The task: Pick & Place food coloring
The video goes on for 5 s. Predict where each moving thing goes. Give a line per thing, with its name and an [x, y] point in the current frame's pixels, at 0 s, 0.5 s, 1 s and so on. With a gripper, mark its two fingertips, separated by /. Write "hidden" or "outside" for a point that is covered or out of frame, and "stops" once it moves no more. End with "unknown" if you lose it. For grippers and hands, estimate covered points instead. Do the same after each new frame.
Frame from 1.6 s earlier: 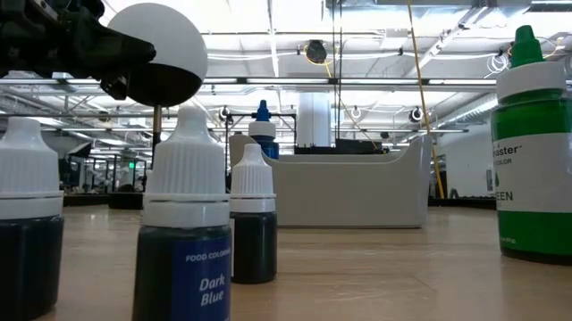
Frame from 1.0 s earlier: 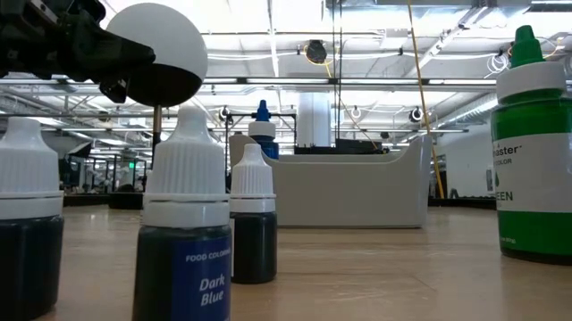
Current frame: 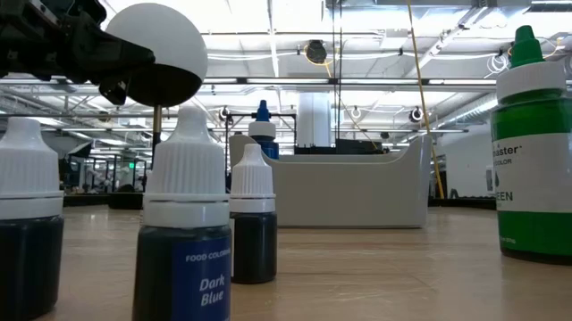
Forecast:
purple food coloring bottle: hidden hidden [312, 18] [301, 57] [300, 96] [300, 131] [295, 158] [293, 166] stops
robot's left gripper: [156, 56]/[153, 53] [155, 65]/[152, 61] [147, 66]/[144, 62] stops
robot's right gripper: outside outside outside [284, 34]/[286, 42] [291, 73]/[294, 80] [285, 111]/[290, 116] [281, 140]/[287, 142] [280, 148]/[286, 151] [275, 145]/[284, 149] [276, 109]/[284, 115] outside

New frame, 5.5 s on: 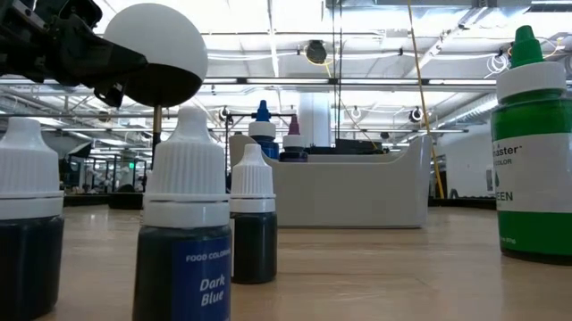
green food coloring bottle: [536, 152] [536, 152] [536, 152] [536, 152] [536, 152] [536, 152] [536, 152] [535, 151] [498, 120] [357, 24] [312, 88]
robot's right gripper: outside outside outside outside/[468, 28] [538, 22]/[458, 74] [566, 50]/[472, 100] [561, 60]/[471, 106] [542, 69]/[480, 101] [509, 33]/[477, 56] outside [310, 63]/[314, 70]

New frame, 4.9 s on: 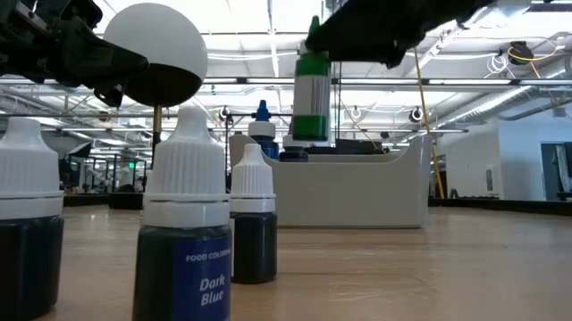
green food coloring bottle: [313, 82] [307, 112] [301, 141] [296, 165] stops
robot's left gripper: [150, 62]/[147, 59] [150, 63]/[147, 59] [150, 63]/[147, 59] [150, 63]/[147, 60] [150, 63]/[147, 60] [149, 64]/[146, 61] [149, 66]/[146, 63] [149, 71]/[146, 68] [153, 79]/[151, 77] [150, 92]/[147, 89] outside
robot's right gripper: [308, 50]/[312, 58] [313, 77]/[317, 83] [300, 119]/[306, 122] [291, 139]/[297, 142] [289, 140]/[299, 145] [286, 97]/[295, 109] [357, 18]/[351, 31] [425, 45]/[425, 46] [449, 51]/[449, 51] [455, 52]/[455, 52] [455, 44]/[455, 44]

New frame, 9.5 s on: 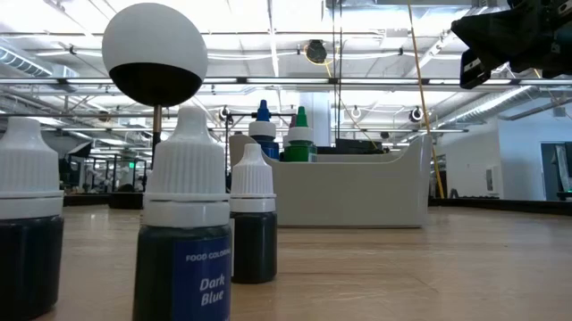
small red bottle with white label: hidden hidden hidden hidden [182, 4] [340, 69] [360, 102] [356, 150] hidden hidden hidden
robot's left gripper: outside outside outside outside outside [350, 67]/[348, 64] [370, 97]/[370, 96] [361, 149]/[361, 150] [344, 162]/[344, 163] [332, 181]/[331, 182] [336, 184]/[335, 186]

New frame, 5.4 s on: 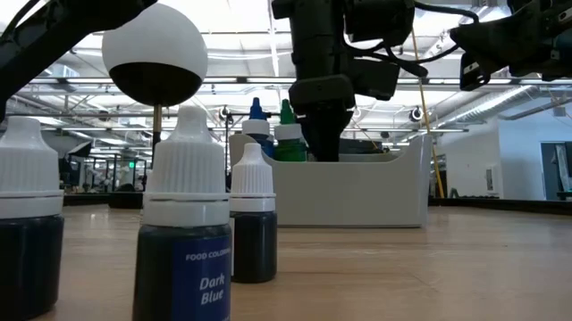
small red bottle: hidden hidden hidden hidden hidden hidden hidden hidden hidden [210, 21] [321, 56]
robot's left gripper: [337, 179]/[336, 183] [330, 3]/outside outside outside outside outside outside outside outside [221, 23]/[216, 14] [338, 62]/[335, 58]
robot's right gripper: [455, 51]/[455, 51] [455, 52]/[455, 52] [455, 52]/[455, 52] [455, 55]/[455, 55] [455, 56]/[455, 56] [455, 56]/[455, 56] [455, 56]/[455, 56] [455, 56]/[455, 56] [455, 56]/[455, 56] [455, 58]/[455, 58] [450, 64]/[450, 64]

